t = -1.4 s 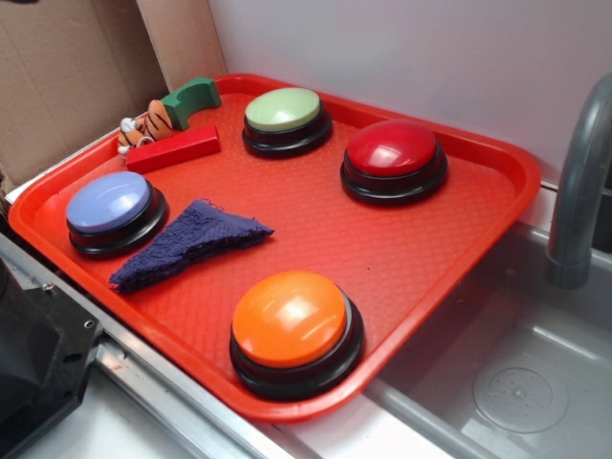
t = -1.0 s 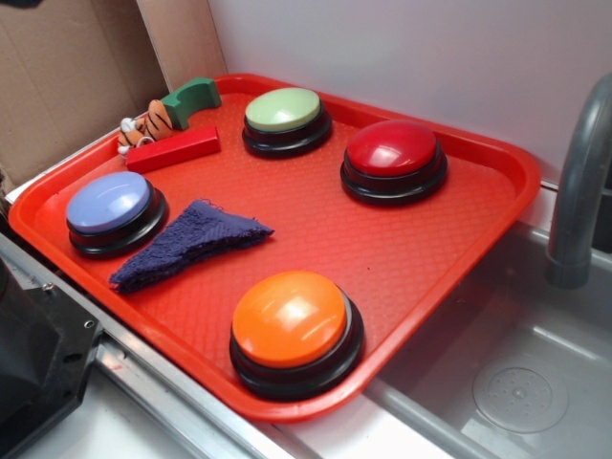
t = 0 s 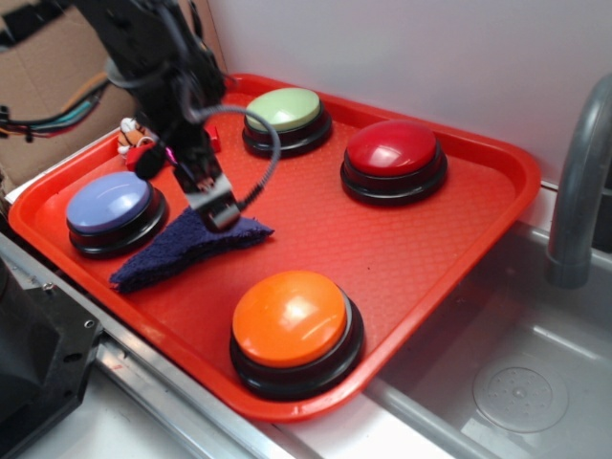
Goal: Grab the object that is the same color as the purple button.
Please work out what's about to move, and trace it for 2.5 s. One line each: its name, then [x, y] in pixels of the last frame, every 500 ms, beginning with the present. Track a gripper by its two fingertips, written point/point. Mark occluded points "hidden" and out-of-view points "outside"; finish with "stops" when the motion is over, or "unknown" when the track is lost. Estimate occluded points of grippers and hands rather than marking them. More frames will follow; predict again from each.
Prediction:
dark purple folded cloth: [189, 245] [189, 246] [187, 245] [186, 242] [182, 230] [191, 120]
robot's right gripper: [187, 148]/[220, 195] [226, 195]/[238, 240] [228, 204]/[237, 240] [231, 206]/[238, 228] [219, 190]/[230, 206] [206, 79]/[233, 88]

